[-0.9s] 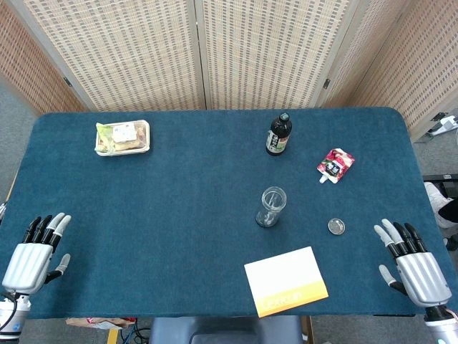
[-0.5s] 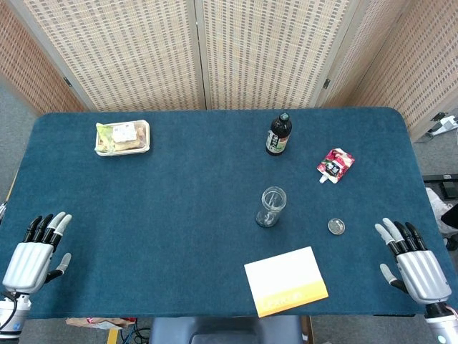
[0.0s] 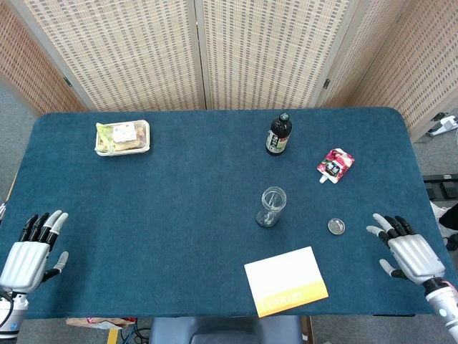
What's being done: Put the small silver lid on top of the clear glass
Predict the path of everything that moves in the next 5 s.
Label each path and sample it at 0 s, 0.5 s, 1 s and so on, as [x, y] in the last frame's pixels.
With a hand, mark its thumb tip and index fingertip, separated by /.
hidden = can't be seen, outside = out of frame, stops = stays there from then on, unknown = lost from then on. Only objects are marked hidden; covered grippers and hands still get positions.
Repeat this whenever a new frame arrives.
left robot hand: [66, 254]/[67, 214] [62, 251]/[61, 212] [57, 250]/[54, 211] [55, 250]/[52, 210] [54, 250]/[51, 210] [57, 250]/[53, 210] [56, 250]/[53, 210] [53, 249]/[49, 209] [52, 249]/[48, 209] stops
right robot hand: [381, 262]/[369, 229] [372, 254]/[359, 232] [365, 253]/[352, 233] [359, 250]/[346, 231] [351, 247]/[339, 228] [354, 239]/[342, 220] [351, 232]/[340, 215] [343, 228]/[335, 217] [342, 228]/[334, 217] stops

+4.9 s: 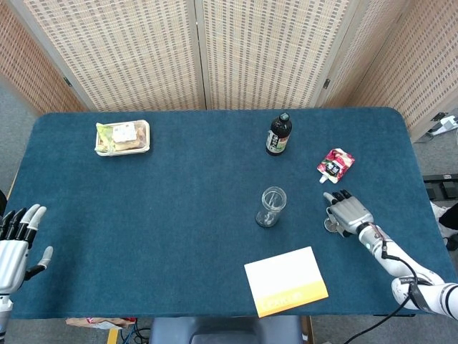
small silver lid: [332, 224] [333, 224] [333, 223] [331, 219] [318, 209] [292, 200] [279, 196] [276, 197] stops
right robot hand: [339, 229]/[332, 219] [339, 229]/[333, 219] [338, 228]/[332, 218] [337, 224]/[330, 213] [324, 214]/[317, 203] [298, 204]/[291, 193] [285, 199]/[277, 188] [282, 200]/[274, 188] [287, 201]/[274, 184] [304, 203]/[285, 172] [353, 224]/[334, 181]

